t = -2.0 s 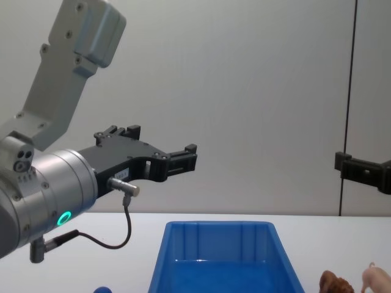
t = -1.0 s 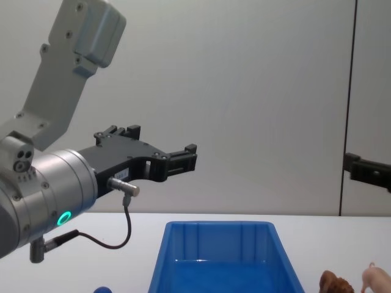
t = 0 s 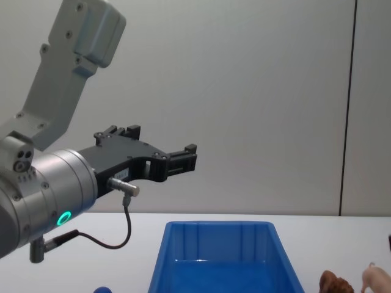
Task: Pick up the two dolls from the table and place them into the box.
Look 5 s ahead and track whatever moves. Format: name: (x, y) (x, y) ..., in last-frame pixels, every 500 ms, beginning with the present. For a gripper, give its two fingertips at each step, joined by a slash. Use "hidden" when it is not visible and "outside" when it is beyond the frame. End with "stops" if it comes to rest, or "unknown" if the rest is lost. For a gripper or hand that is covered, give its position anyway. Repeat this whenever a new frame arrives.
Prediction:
pink toy pig: (382, 284) (382, 284) (382, 284) (379, 283) (375, 274) (358, 234) (313, 202) (262, 232) (239, 287) stops
right gripper: (390, 243)/(390, 222) (379, 270)/(390, 247) (366, 289)/(390, 266) (371, 292)/(390, 283) (369, 286)/(390, 276) (351, 246)/(373, 236) (308, 214)/(331, 204) (258, 221)/(283, 207) (239, 234)/(273, 215) (263, 233)/(304, 212) (302, 247)/(346, 226)

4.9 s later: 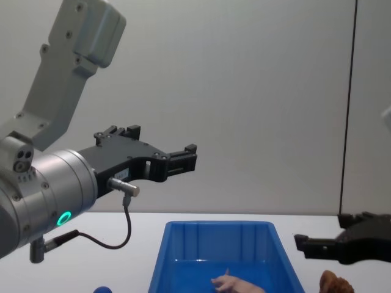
brown toy lion: (336, 290) (336, 290) (336, 290) (336, 287) (331, 276) (310, 226) (284, 200) (243, 273) (206, 292) stops
left gripper: (135, 132)/(192, 151) (135, 132)/(192, 151) (135, 132)/(192, 151) (135, 132)/(192, 151) (135, 132)/(192, 151) (135, 132)/(192, 151) (135, 132)/(192, 151) (135, 132)/(192, 151) (135, 132)/(192, 151) (135, 132)/(192, 151) (133, 139)/(189, 159)
right gripper: (299, 242)/(343, 221) (312, 268)/(356, 246) (322, 289)/(365, 268) (325, 291)/(356, 276) (323, 283)/(345, 272) (301, 233)/(324, 221) (276, 196)/(301, 183) (233, 214)/(267, 197) (253, 217)/(296, 195) (300, 220)/(342, 198) (320, 223)/(362, 199)

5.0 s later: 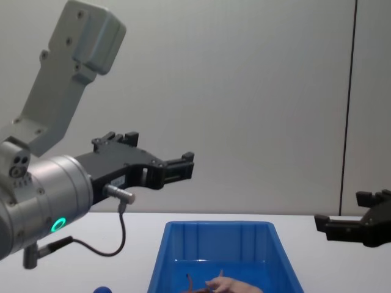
pink toy pig: (235, 288) (235, 288) (235, 288) (235, 288) (235, 288) (235, 288) (235, 288) (235, 288) (235, 288) (235, 288) (244, 289)
blue toy figure: (103, 292) (103, 292) (103, 292) (103, 292) (103, 292) (103, 292) (100, 292) (104, 276) (111, 256) (147, 179) (221, 255)
left gripper: (133, 139)/(189, 159) (103, 171)/(158, 192) (78, 206)/(131, 227) (72, 244)/(122, 267) (72, 274)/(119, 292) (78, 285)/(124, 292) (85, 292)/(110, 292) (92, 276)/(113, 281) (100, 255)/(122, 266) (134, 176)/(158, 187) (167, 137)/(206, 165)
right gripper: (320, 223)/(362, 199) (325, 223)/(366, 199) (328, 223)/(370, 199) stops

